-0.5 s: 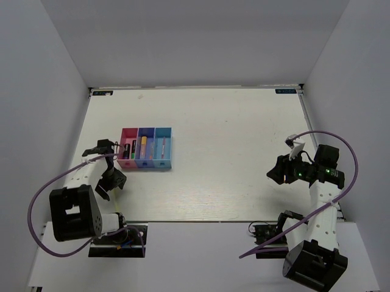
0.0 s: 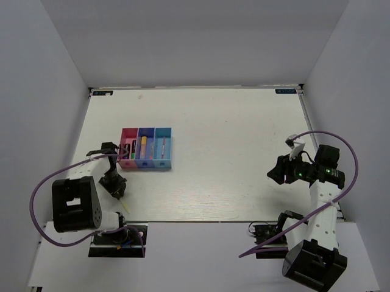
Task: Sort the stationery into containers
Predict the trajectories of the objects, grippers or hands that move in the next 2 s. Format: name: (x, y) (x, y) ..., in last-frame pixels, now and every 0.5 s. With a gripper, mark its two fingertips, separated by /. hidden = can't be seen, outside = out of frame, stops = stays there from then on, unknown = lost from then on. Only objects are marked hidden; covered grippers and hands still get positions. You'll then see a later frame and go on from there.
thin yellow pen: (123, 204) (128, 203) (147, 155) (161, 135) (163, 146)
robot's left gripper: (118, 198)/(121, 196) (123, 197)/(124, 196) (141, 149)/(142, 148) (162, 124)/(163, 124) (159, 135)/(171, 136)

